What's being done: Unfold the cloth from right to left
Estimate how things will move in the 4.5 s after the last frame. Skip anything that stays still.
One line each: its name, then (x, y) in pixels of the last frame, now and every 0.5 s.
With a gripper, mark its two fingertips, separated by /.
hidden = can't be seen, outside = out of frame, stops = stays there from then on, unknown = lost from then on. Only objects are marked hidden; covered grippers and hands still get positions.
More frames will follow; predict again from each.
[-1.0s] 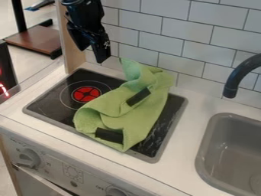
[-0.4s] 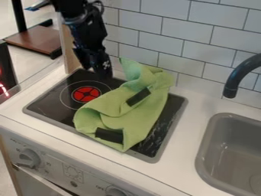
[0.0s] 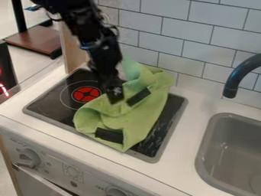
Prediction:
green cloth with black patches: (126, 106) (126, 106) (126, 107) (126, 108) (126, 108) (125, 106) (117, 103) (103, 100) (93, 100) (93, 100)
black robot gripper: (102, 90)/(117, 101) (118, 98)/(131, 110) (131, 103)/(142, 114) (137, 105)/(144, 112) (132, 101)/(137, 103) (117, 85)/(122, 86) (89, 78)/(94, 78) (63, 79)/(67, 80) (50, 82)/(58, 84) (46, 80)/(60, 85)

